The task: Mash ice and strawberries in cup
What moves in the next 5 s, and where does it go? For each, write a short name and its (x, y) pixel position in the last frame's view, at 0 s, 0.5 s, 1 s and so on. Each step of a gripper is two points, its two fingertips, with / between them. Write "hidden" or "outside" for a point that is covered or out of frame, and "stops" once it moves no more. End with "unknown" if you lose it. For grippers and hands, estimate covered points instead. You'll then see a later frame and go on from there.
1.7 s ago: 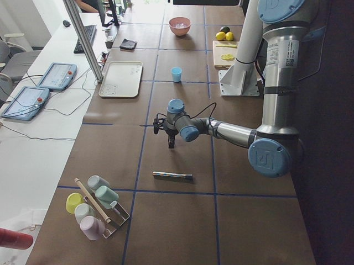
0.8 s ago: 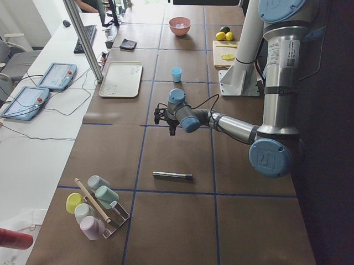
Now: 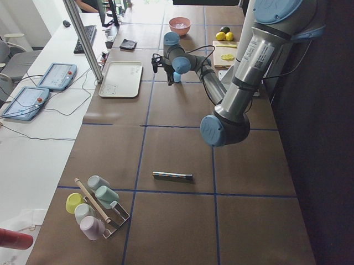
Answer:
robot's left gripper: (171, 81)/(170, 78) (176, 67)/(175, 64) (176, 68)/(175, 65) (175, 69)/(174, 65) (176, 70)/(174, 62) (175, 71)/(172, 61) (169, 81)/(168, 72) (164, 97)/(166, 87) (161, 122)/(164, 110) (165, 148)/(168, 134) (164, 170)/(166, 155)

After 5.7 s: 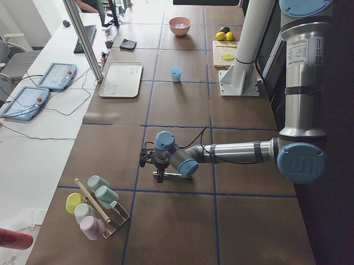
steel muddler with black tip: (173, 176) (173, 176) (173, 176) (171, 172) (165, 153) (159, 135) (155, 115) (152, 94) (154, 81) (157, 69) (164, 58)
robot's left gripper: (160, 181)/(162, 165) (159, 182)/(160, 167) (162, 182)/(163, 166) (163, 180)/(164, 169) (163, 173)/(163, 168) (155, 147)/(156, 143) (143, 114)/(145, 110) (140, 91)/(142, 87) (146, 75)/(149, 71) (150, 65)/(153, 62) (156, 53)/(159, 50)

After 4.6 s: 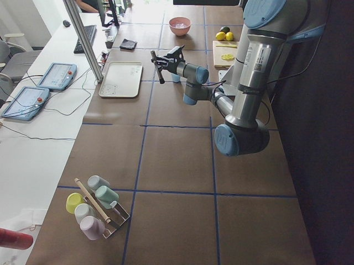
steel muddler with black tip: (158, 67) (166, 56) (171, 50) (170, 52) (170, 53) (169, 55) (169, 58) (169, 60) stops
robot's left gripper: (151, 62)/(154, 59) (157, 51)/(160, 49) (168, 41)/(171, 39) (167, 46)/(170, 43) (165, 47)/(168, 45) (164, 49)/(166, 47) (163, 52)/(166, 49) (164, 54)/(167, 51) stops

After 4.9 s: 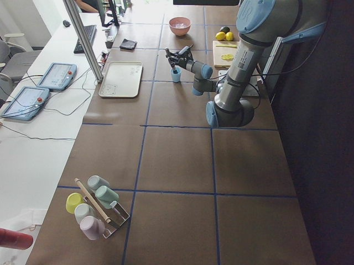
steel muddler with black tip: (171, 62) (170, 52) (164, 54) (154, 62) (154, 87) (156, 116) (161, 150) (163, 164) (165, 172) (165, 175) (166, 176)
robot's left gripper: (166, 56)/(169, 53) (164, 49)/(167, 46) (162, 40)/(165, 37) (144, 61)/(146, 57) (142, 93)/(143, 88) (144, 121)/(144, 116) (152, 153)/(151, 148) (155, 169)/(156, 164) (156, 177)/(156, 172) (156, 178)/(157, 173) (157, 182)/(158, 170)

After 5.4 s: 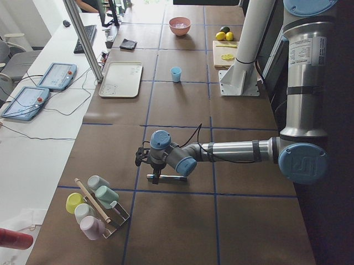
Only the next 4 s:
robot's left gripper: (157, 182)/(159, 166) (152, 188)/(158, 171) (155, 189)/(161, 170) (157, 192)/(162, 171) (160, 195)/(164, 174) stops

